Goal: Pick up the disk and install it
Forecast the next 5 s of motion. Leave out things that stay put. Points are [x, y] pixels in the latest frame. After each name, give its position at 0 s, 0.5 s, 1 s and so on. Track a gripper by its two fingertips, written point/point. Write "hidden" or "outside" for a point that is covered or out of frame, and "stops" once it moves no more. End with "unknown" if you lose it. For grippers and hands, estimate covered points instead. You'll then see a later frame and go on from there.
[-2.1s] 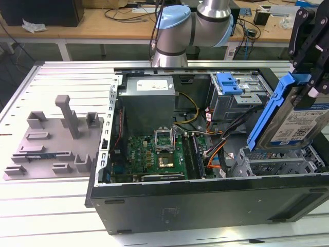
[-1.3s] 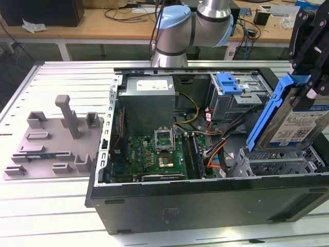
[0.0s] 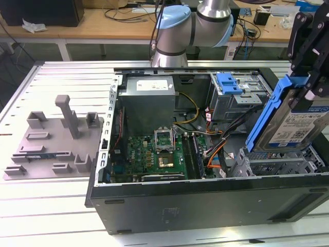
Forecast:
hard disk in blue caddy: [291, 115] [291, 116] [291, 117] [290, 118] [290, 119] [290, 120] [290, 121] [289, 122] [288, 123] [287, 126] [287, 128]
gripper: [289, 94]/[298, 106] [289, 95]/[297, 107] [288, 96]/[297, 108] [288, 97]/[297, 109] [288, 98]/[297, 110] [289, 98]/[297, 111] [288, 99]/[296, 112] [287, 101]/[296, 113] [286, 103]/[295, 115] [285, 105]/[293, 117] [284, 107]/[291, 120]

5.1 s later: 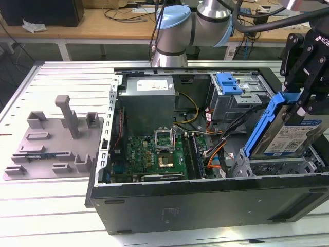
hard disk in blue caddy: [286, 128] [285, 130] [284, 132] [283, 134] [282, 136] [281, 138] [280, 140] [274, 149] [262, 168] [260, 171] [260, 171]
gripper: [283, 108]/[291, 120] [282, 110]/[289, 123] [281, 112]/[288, 124] [279, 114]/[287, 126] [278, 116]/[285, 129] [277, 119]/[284, 131] [275, 121]/[282, 134] [274, 123]/[280, 136] stops

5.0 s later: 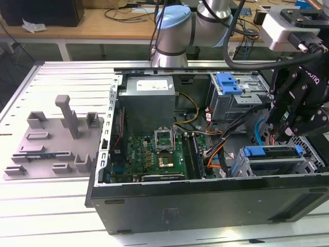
gripper: [273, 122]/[281, 138] [273, 122]/[281, 138] [266, 111]/[274, 125] [264, 109]/[273, 121] [265, 109]/[274, 118] [266, 108]/[277, 115] [272, 109]/[284, 115] [282, 110]/[296, 115] [289, 107]/[303, 112] [295, 106]/[305, 109] [294, 103]/[305, 105]

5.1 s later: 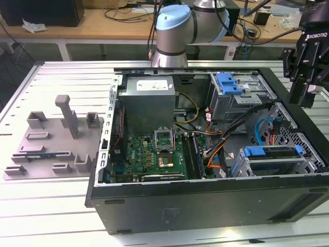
gripper: [296, 103]/[306, 106] [300, 104]/[311, 107] [298, 106]/[308, 109] [294, 107]/[302, 110] [296, 108]/[304, 111] [297, 109]/[305, 112] [292, 111]/[298, 114] [289, 112]/[295, 115] [286, 113]/[292, 116] [284, 116]/[290, 119] [283, 118]/[289, 121]

